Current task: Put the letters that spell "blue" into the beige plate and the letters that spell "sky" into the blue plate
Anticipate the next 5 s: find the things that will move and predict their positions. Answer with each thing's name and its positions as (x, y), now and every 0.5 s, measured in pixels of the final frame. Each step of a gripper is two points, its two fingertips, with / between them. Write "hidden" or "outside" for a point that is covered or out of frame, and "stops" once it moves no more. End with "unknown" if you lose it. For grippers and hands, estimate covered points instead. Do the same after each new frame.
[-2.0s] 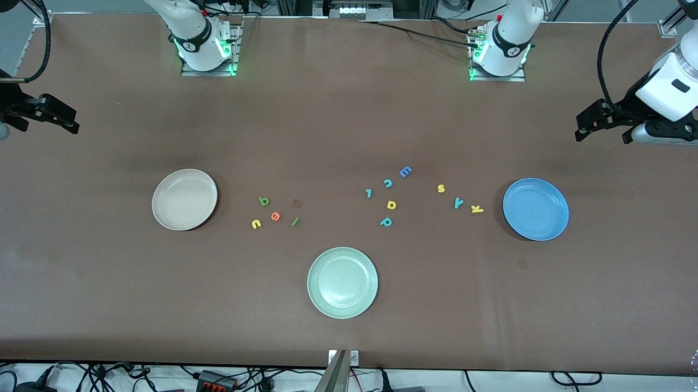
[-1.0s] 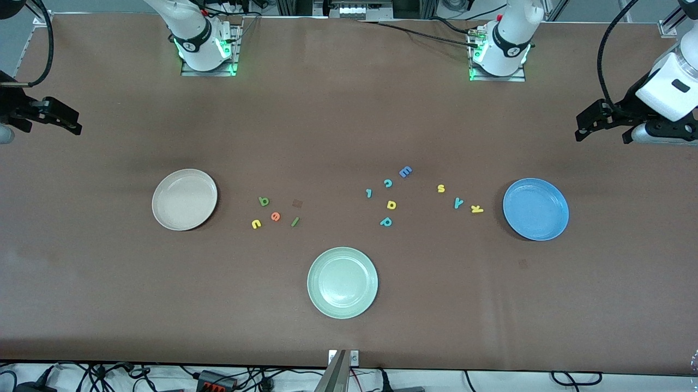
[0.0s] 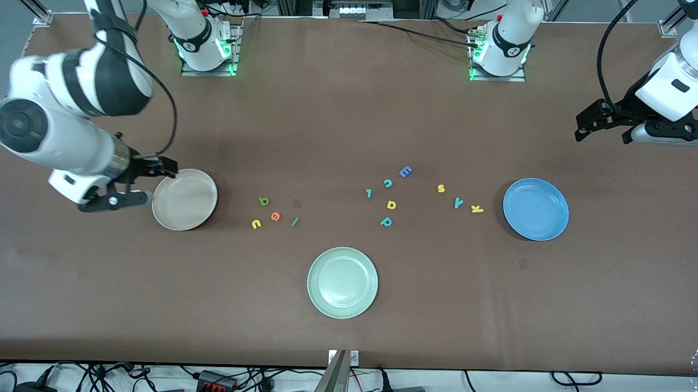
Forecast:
green letter b: (264, 201) (264, 201) (264, 201) (264, 201) (264, 201) hidden hidden hidden hidden hidden (194, 193)
robot's left gripper: (578, 138)/(621, 140) (577, 136)/(620, 139) (537, 142)/(576, 147) (500, 174)/(534, 180) (462, 192)/(492, 201) (446, 198)/(472, 207) (446, 198)/(461, 203) (452, 200)/(459, 203) (468, 199)/(476, 201) (524, 204)/(532, 206) (521, 203)/(539, 208)
robot's right gripper: (135, 180)/(172, 175) (186, 189)/(220, 184) (218, 193)/(248, 187) (240, 199)/(268, 192) (251, 202)/(276, 195) (258, 204)/(274, 199) (261, 204)/(269, 202) (235, 210)/(243, 208) (180, 195)/(189, 195) (181, 197)/(198, 196) (237, 202)/(267, 203)

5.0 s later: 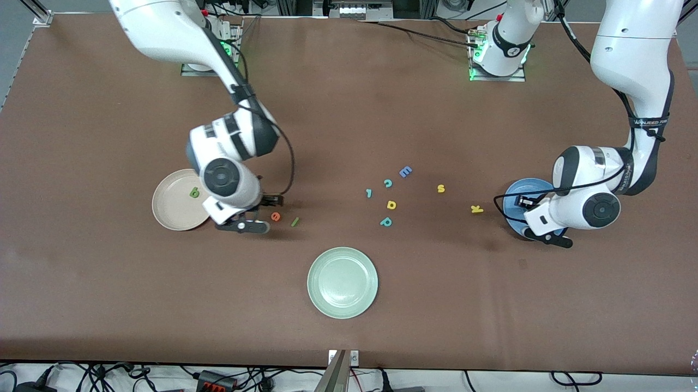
yellow letter k: (477, 209) (477, 209) (477, 209) (477, 209) (477, 209) (477, 209) hidden hidden hidden hidden (511, 208)
robot's left gripper: (520, 203)/(539, 208) (495, 191)/(519, 211) (477, 188)/(492, 212) (471, 191)/(479, 217) (472, 199)/(478, 219) (476, 209)/(478, 216) (494, 209)/(497, 215) (517, 197)/(523, 202) (518, 195)/(526, 201) (501, 187)/(523, 204) (452, 178)/(481, 183)
robot's right gripper: (240, 201)/(270, 204) (270, 205)/(296, 218) (282, 214)/(300, 224) (287, 223)/(299, 230) (294, 223)/(301, 227) (296, 223)/(301, 226) (290, 226)/(292, 227) (232, 209)/(235, 210) (187, 197)/(190, 198) (175, 201)/(178, 201) (169, 205)/(190, 205)

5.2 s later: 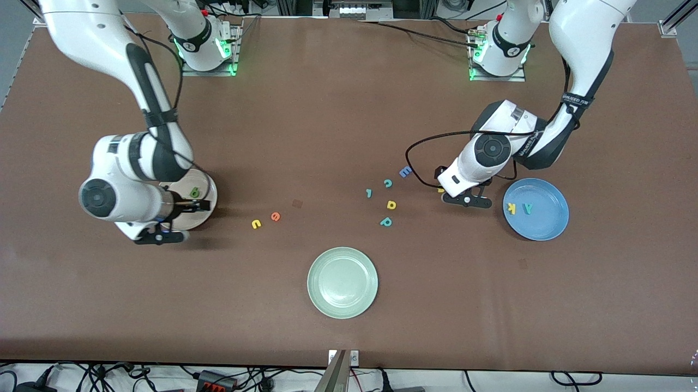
robot's left gripper: (443, 179)/(472, 183) (433, 184)/(460, 188) (432, 186)/(453, 189) (437, 187)/(445, 188) (437, 187)/(444, 188) (452, 187)/(459, 188) (521, 200)/(528, 201) (534, 197)/(547, 201) (527, 200)/(557, 208) (547, 200)/(584, 208) (570, 184)/(612, 191)
robot's right gripper: (180, 210)/(208, 208) (224, 218)/(253, 211) (241, 224)/(260, 218) (245, 225)/(262, 219) (249, 226)/(264, 221) (253, 225)/(261, 223) (237, 228)/(245, 226) (200, 196)/(207, 195) (198, 191)/(206, 191) (194, 204)/(217, 200) (246, 206)/(276, 200)

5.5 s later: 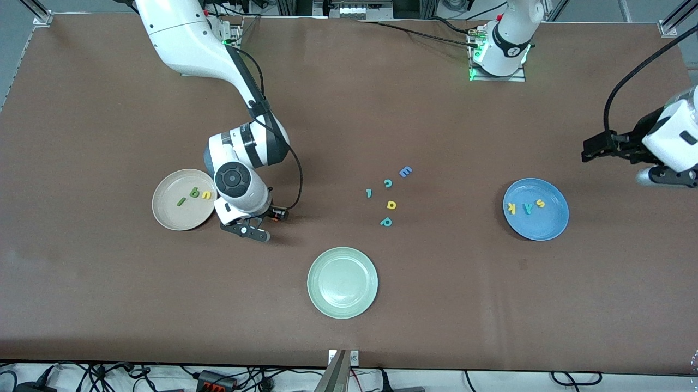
robot's left gripper: (584, 157)/(629, 159) (589, 149)/(633, 149) (584, 133)/(628, 134) (584, 135)/(628, 136) stops
robot's right gripper: (256, 211)/(278, 218) (265, 210)/(284, 221) (267, 211)/(284, 221) (272, 215)/(280, 219) (268, 217)/(275, 220) (221, 205)/(229, 207) (176, 191)/(184, 191) (156, 193)/(173, 192) (134, 201)/(165, 199) (100, 218)/(138, 215) (76, 210)/(115, 211)

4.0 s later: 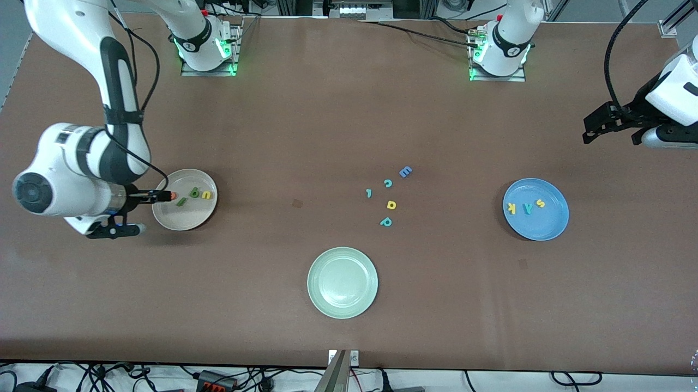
robot's right gripper: (138, 200)/(168, 198) (103, 217)/(140, 214) (82, 213)/(121, 214) (16, 162)/(59, 166) (5, 142)/(52, 146) (19, 133)/(64, 136) (14, 130)/(60, 132) (22, 130)/(68, 132) (22, 131)/(68, 133) (25, 131)/(71, 133) (29, 133)/(75, 134)

